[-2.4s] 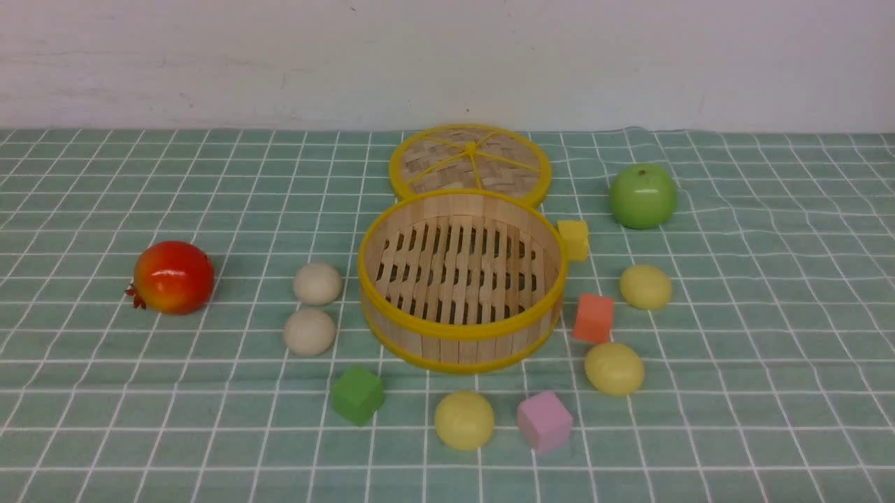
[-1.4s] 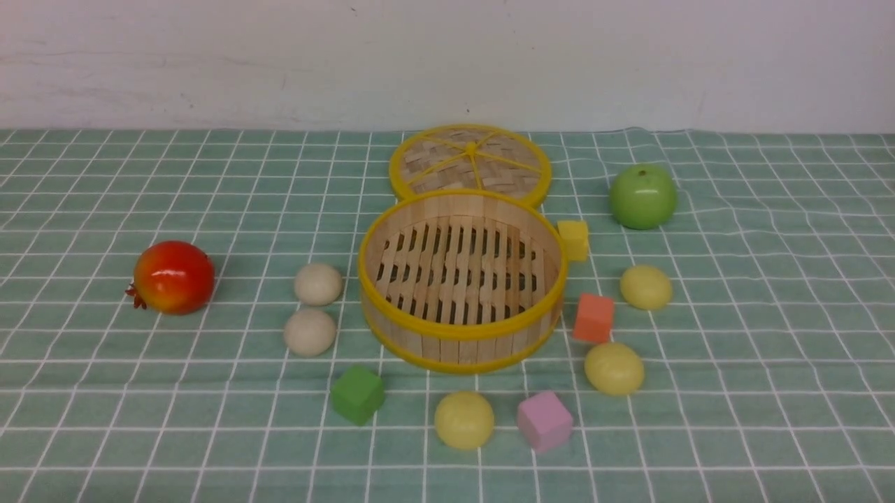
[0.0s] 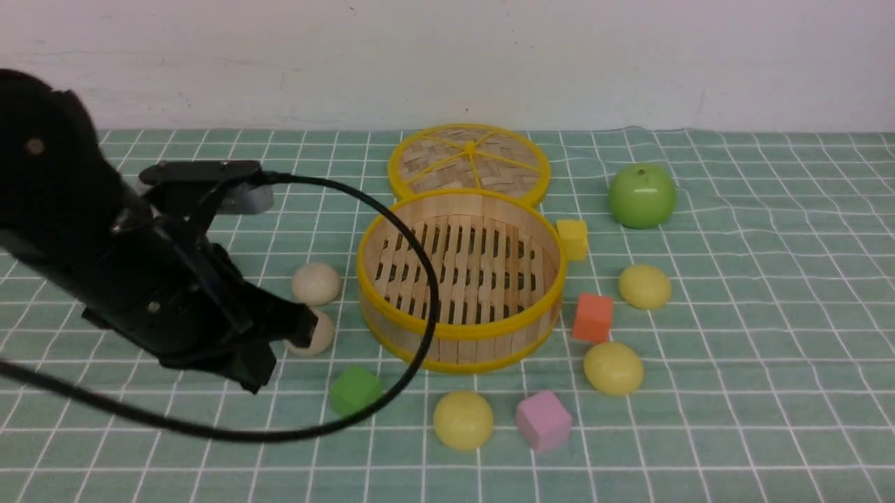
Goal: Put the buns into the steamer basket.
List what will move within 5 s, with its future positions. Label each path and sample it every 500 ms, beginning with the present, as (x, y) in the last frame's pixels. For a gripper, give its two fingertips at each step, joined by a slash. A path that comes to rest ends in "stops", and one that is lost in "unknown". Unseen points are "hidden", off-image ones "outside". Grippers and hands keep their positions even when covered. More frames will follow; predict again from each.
white bun: (309, 331) (309, 331) (309, 331) (308, 330) (354, 321) (400, 313) (436, 306) stops
white bun: (317, 284) hidden hidden hidden hidden hidden (317, 284) (317, 283) (317, 283) (324, 281) (359, 273)
robot's left gripper: (275, 336)/(275, 336) (310, 295)/(316, 295) (312, 298)/(338, 302) (327, 297)/(327, 297) (389, 220)/(389, 220) (446, 271)/(450, 273) (401, 188)/(441, 201) (312, 238)/(336, 241) (312, 245)/(339, 250) (325, 245)/(328, 245) (323, 154)/(323, 154)

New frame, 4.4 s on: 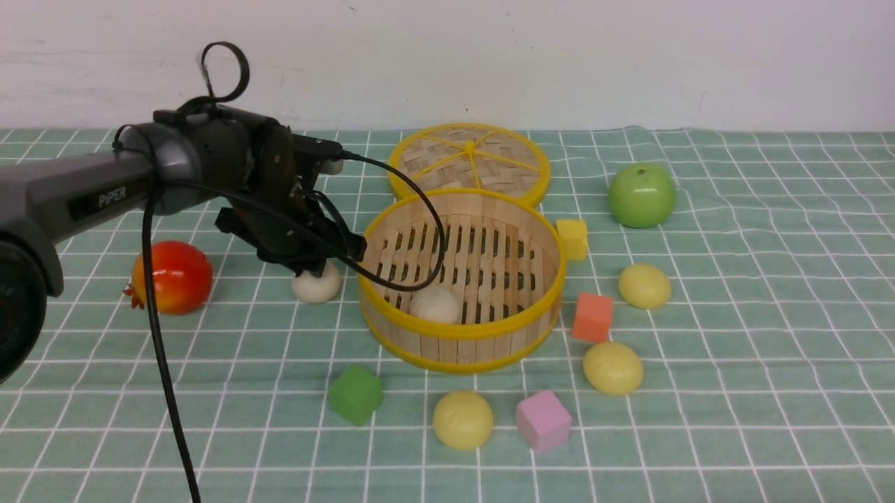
white bun: (317, 282) (352, 275) (386, 267) (414, 261) hidden hidden hidden hidden hidden hidden hidden
robot's left gripper: (320, 241)/(336, 244) (316, 172)/(316, 172) (425, 191)/(425, 191) (407, 214)/(432, 219) (345, 70)/(346, 70) (447, 371)/(447, 371) (477, 350)/(501, 362) (471, 362)/(503, 377) (484, 337)/(518, 350) (475, 373)/(507, 387) (489, 385)/(494, 387)

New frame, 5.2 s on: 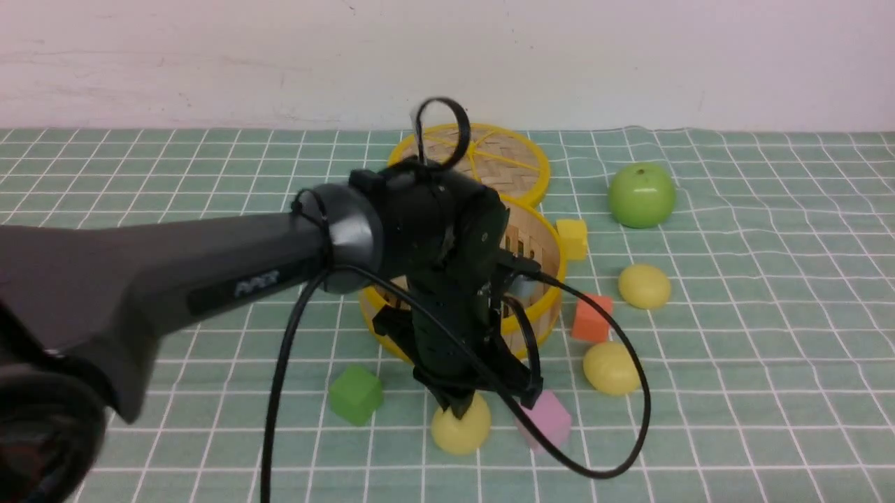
yellow bun: (461, 423) (462, 236) (448, 226) stops
robot's left gripper: (486, 384)/(486, 385) (472, 171)/(472, 171) (466, 188)/(466, 188) (438, 173)/(474, 179) outside (200, 139)/(200, 139) (75, 401)/(75, 401) (58, 401)/(58, 401) stops
robot's right gripper: outside outside outside outside outside outside outside (888, 448)/outside (681, 368)/(709, 364) (596, 346)/(621, 341) (594, 356)/(618, 352)

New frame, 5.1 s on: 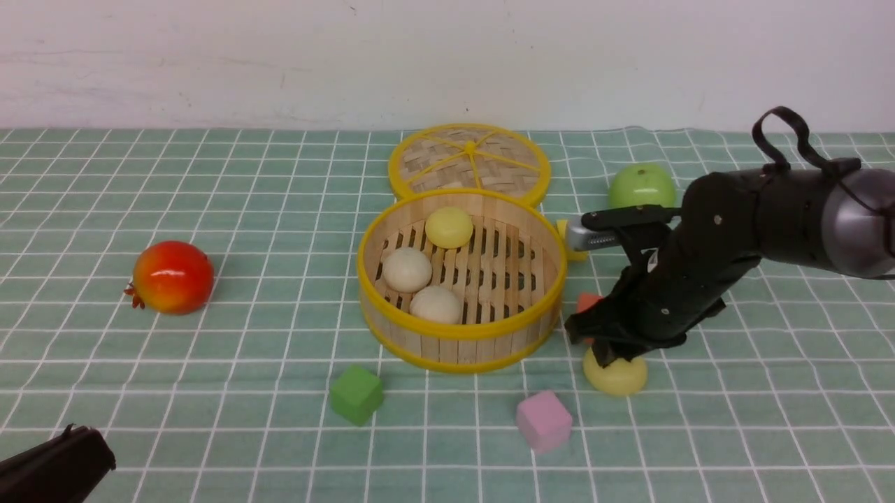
yellow bun: (615, 369) (594, 326) (531, 265) (492, 251) (483, 259) stops
yellow bun: hidden (645, 286) (645, 286) (645, 286) (645, 286) (645, 286) (644, 286) (644, 284) (630, 242) (579, 239) (503, 293)
robot's right gripper: (594, 357)/(618, 353) (613, 337)/(615, 337) (521, 212)/(523, 212) (483, 249)/(489, 248) (493, 218)/(541, 195) (669, 275)/(700, 272) (633, 271)/(662, 273) (636, 273)/(654, 274) (648, 265)/(649, 265) (525, 230)/(527, 229) (496, 286)/(507, 281)

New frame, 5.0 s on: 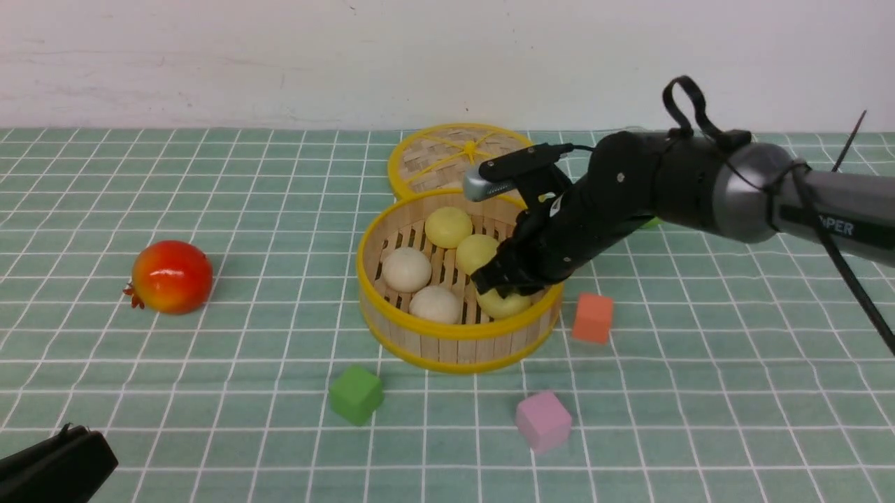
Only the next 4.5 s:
robot's left gripper: (55, 401)/(64, 405) (55, 401)/(65, 405) (55, 401)/(65, 406) (56, 402)/(66, 407) (58, 406)/(70, 411) (60, 408)/(74, 413) (51, 398)/(68, 406) (1, 502)/(1, 502) outside outside
robot's right gripper: (496, 286)/(507, 281) (529, 248)/(577, 228) (773, 264)/(773, 264) outside outside outside stops

